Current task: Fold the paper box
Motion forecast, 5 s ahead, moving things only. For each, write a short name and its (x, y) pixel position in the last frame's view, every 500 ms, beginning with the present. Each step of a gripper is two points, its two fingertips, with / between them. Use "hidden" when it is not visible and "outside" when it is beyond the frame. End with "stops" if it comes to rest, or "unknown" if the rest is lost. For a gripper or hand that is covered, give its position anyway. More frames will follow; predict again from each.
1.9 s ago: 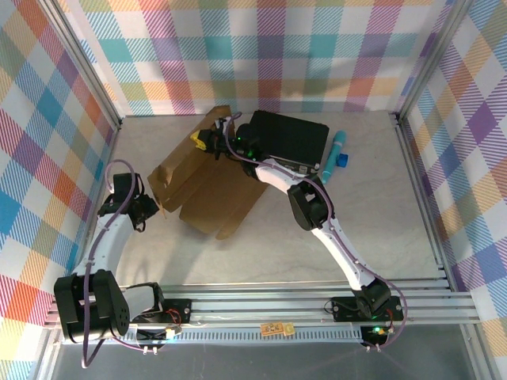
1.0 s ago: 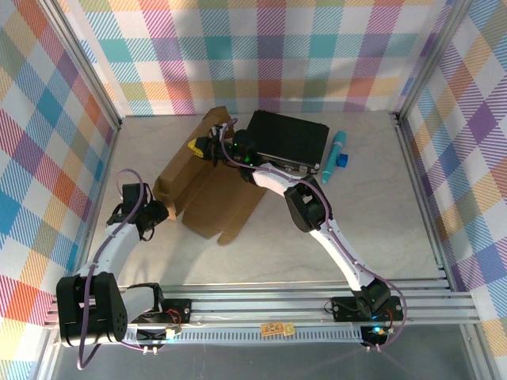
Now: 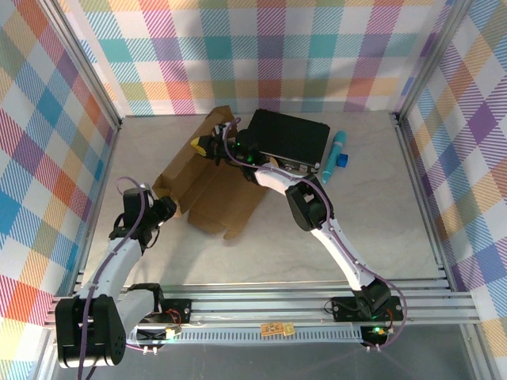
robot's left gripper: (163, 209)/(171, 203) (155, 213)/(165, 203) (169, 234)/(174, 222) (183, 223)/(189, 212) (182, 215)/(191, 203) (182, 204)/(194, 189) (125, 213)/(131, 201) (156, 208)/(161, 200) (167, 210)/(173, 202) (175, 211)/(182, 203) (182, 208)/(191, 202)

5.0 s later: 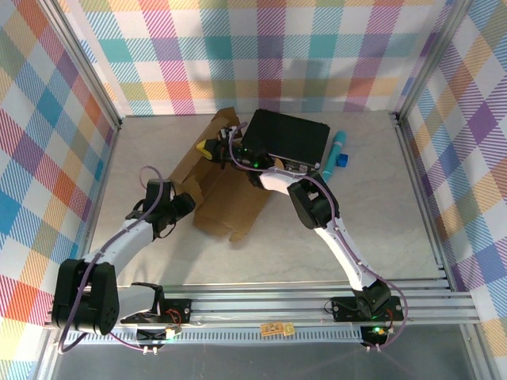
brown cardboard box: (223, 177) (224, 174) (225, 172) (226, 169) (227, 168) (234, 166) (257, 158) (263, 162) (263, 166) (263, 164) (264, 161)
robot's left gripper: (182, 208)/(191, 202) (180, 200)/(194, 194) (181, 191)/(189, 189) (181, 189)/(183, 188) (180, 185)/(181, 185) (175, 171)/(176, 170) (196, 164)/(197, 164) (199, 170)/(200, 170) (199, 173)/(200, 172) (199, 171)/(200, 170) (199, 169)/(200, 168)
robot's right gripper: (199, 146)/(199, 147) (200, 146)/(200, 146) (202, 143)/(202, 143) (203, 140)/(203, 141) (206, 139)/(208, 151) (230, 102)/(234, 120) (280, 95)/(291, 113) (322, 90)/(336, 97) (294, 99)/(298, 102) (304, 127)/(316, 136) (299, 131)/(312, 139)

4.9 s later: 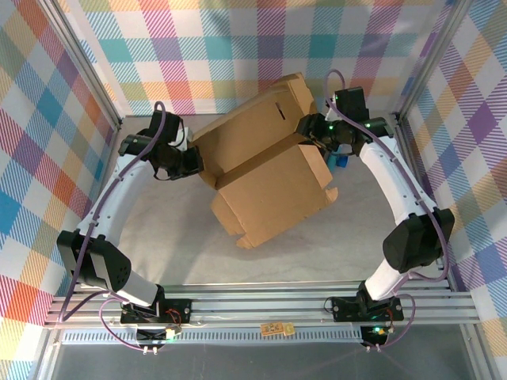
brown cardboard box: (264, 161) (264, 161) (264, 161) (264, 162) (263, 164) (260, 167) (262, 165) (264, 164) (264, 163) (275, 151) (285, 154)
robot's left gripper: (199, 169)/(200, 169) (199, 169)/(200, 169) (199, 169)/(200, 169) (199, 169)/(200, 169) (200, 170)/(201, 169) (200, 170)/(201, 170) (200, 170)/(201, 169) (200, 170)/(201, 169) (200, 169)/(201, 169) (206, 164)/(207, 163) (220, 162)/(221, 162)
robot's right gripper: (298, 130)/(311, 138) (296, 132)/(309, 139) (300, 131)/(315, 139) (286, 126)/(298, 133) (282, 134)/(292, 138) (286, 144)/(289, 145) (289, 128)/(293, 128) (294, 89)/(299, 90) (274, 106)/(276, 106) (347, 70)/(356, 75) (328, 77)/(329, 85)

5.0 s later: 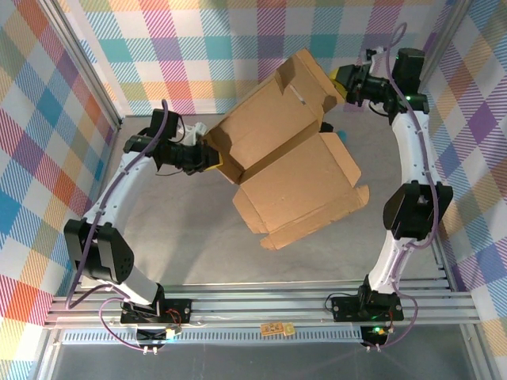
brown cardboard box: (285, 154) (285, 154) (284, 158) (282, 160) (280, 161) (278, 161) (276, 160) (273, 159) (273, 157) (274, 156) (270, 160)
robot's left gripper: (221, 162)/(221, 162) (222, 164)/(223, 163) (221, 163)/(221, 162) (220, 163)/(221, 163) (217, 164)/(218, 164) (215, 165)/(216, 164) (212, 168)/(213, 167) (211, 168)/(212, 168) (210, 165)/(211, 165) stops
robot's right gripper: (328, 77)/(329, 84) (320, 78)/(319, 84) (306, 90)/(306, 96) (293, 101)/(299, 102) (285, 109)/(297, 103) (279, 113)/(295, 103) (278, 111)/(289, 104) (286, 103)/(287, 102) (283, 100)/(290, 95) (287, 96)/(290, 94) (287, 93)/(289, 92)

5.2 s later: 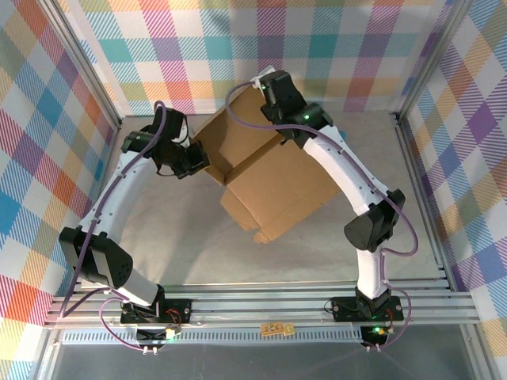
brown cardboard box: (267, 162) (258, 166) (251, 174) (249, 181) (250, 185) (251, 189) (255, 191) (259, 192) (261, 193) stops
robot's left gripper: (205, 166)/(206, 165) (191, 167)/(192, 167) (186, 172)/(187, 172) (196, 180)/(197, 179) (204, 185)/(206, 184) (206, 179)/(209, 175) (215, 182)/(219, 178) (220, 182)/(222, 180) (220, 183)/(221, 183) (219, 189)/(224, 186) (223, 190)/(224, 190)
robot's right gripper: (284, 96)/(286, 95) (274, 103)/(276, 102) (268, 111)/(270, 110) (266, 123)/(267, 122) (265, 130)/(266, 129) (272, 134)/(274, 133) (279, 137)/(280, 136) (280, 138)/(281, 137) stops

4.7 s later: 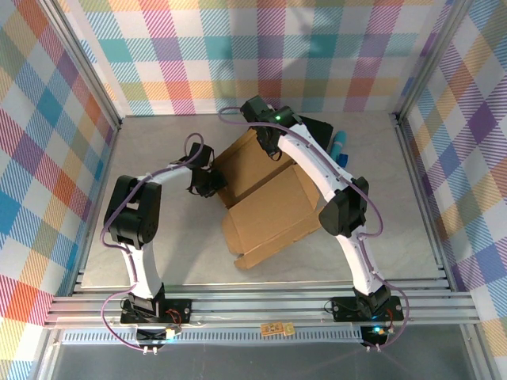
brown cardboard box: (264, 195) (262, 196) (260, 197) (253, 197) (237, 193) (222, 190) (216, 189) (212, 191) (217, 196) (233, 182) (246, 167)
robot's left gripper: (221, 189)/(225, 187) (217, 187)/(217, 187) (206, 183)/(207, 182) (203, 185)/(204, 184) (193, 194)/(194, 193) (167, 211)/(168, 210) (168, 214)/(168, 213) (168, 223)/(168, 221) (170, 221)/(181, 197) (175, 159)/(187, 150) (184, 151)/(202, 153)
robot's right gripper: (281, 140)/(283, 139) (282, 142)/(283, 141) (286, 147)/(288, 146) (282, 148)/(283, 147) (265, 149)/(282, 145) (272, 164)/(290, 166) (261, 203)/(275, 213) (252, 193)/(252, 193) (264, 185)/(265, 185) (272, 154)/(273, 154) (281, 138)/(281, 137)

